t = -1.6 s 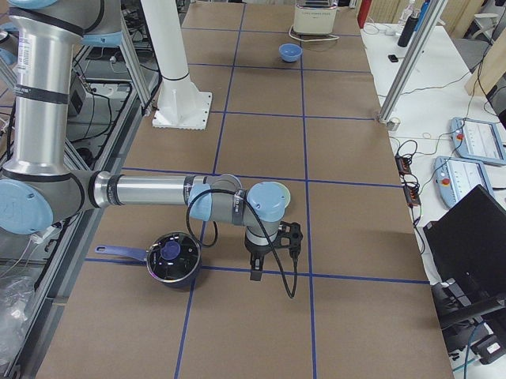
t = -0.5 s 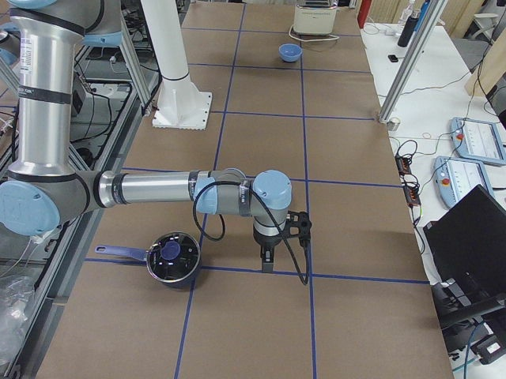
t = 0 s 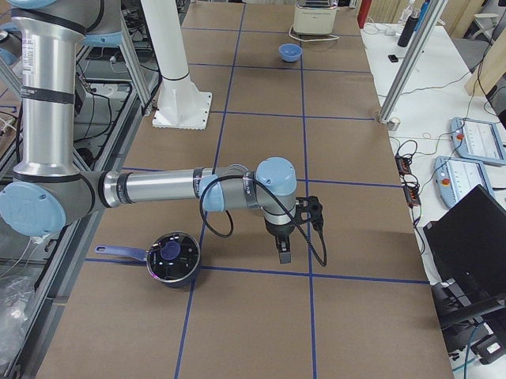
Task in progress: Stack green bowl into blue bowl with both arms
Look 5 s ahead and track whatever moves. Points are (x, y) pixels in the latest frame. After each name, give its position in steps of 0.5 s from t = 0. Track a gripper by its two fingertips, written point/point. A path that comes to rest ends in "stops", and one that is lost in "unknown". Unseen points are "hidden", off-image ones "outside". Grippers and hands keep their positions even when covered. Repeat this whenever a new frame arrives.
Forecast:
blue bowl: (290, 53) (290, 53) (290, 53) (290, 53) (291, 54) (293, 56) (291, 67) (278, 96) (272, 108) stops
robot's left gripper: outside outside (303, 9)/(297, 15) (298, 36)/(293, 44) (296, 48)/(294, 51) (296, 50)/(296, 51) (297, 60)/(297, 60) (280, 92)/(280, 92) (275, 103)/(274, 103) (275, 103)/(274, 103) (278, 97)/(276, 103)
robot's right gripper: (280, 231)/(285, 259) (287, 226)/(292, 253) (292, 215)/(294, 241) (291, 212)/(291, 235) stops

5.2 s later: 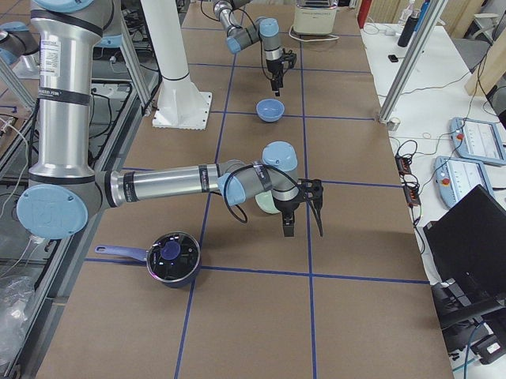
green bowl: (273, 197) (273, 197) (273, 197) (273, 197) (273, 197) (273, 197) (273, 197) (273, 197) (273, 197) (273, 197) (278, 186)
robot's left gripper: (282, 89)/(279, 97) (297, 52)/(291, 60) (306, 11)/(299, 18) outside outside stops
robot's right gripper: (290, 211)/(291, 234) (286, 206)/(287, 229) (279, 192)/(280, 214) (275, 191)/(277, 211) (273, 195)/(276, 213) (270, 204)/(272, 212) (270, 208)/(270, 213) (271, 203)/(272, 212) (271, 205)/(272, 213) (271, 208)/(272, 214) (272, 209)/(272, 211)

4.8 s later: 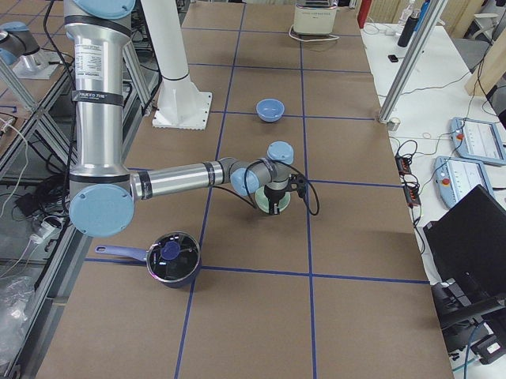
green bowl: (273, 197) (284, 173) (289, 148) (282, 120) (275, 99) (273, 104) (270, 108) stops
robot's right gripper: (271, 210)/(271, 215) (280, 197)/(280, 198) (294, 149)/(294, 150) (282, 108)/(282, 109) (268, 108)/(268, 109) (264, 113)/(264, 114) (262, 113)/(261, 116) (276, 109)/(270, 120) (303, 125)/(298, 139) (322, 172)/(325, 191) (300, 229)/(304, 254)

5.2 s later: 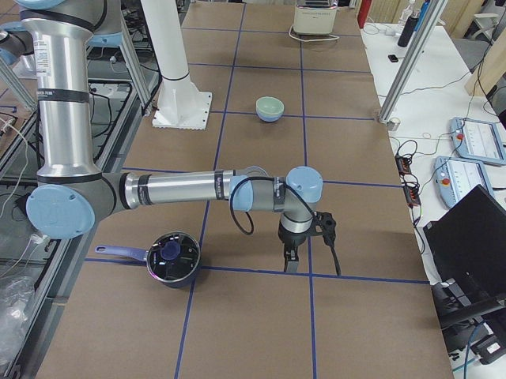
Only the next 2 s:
robot's right gripper: (286, 243)/(288, 270) (272, 255)/(271, 282) stops

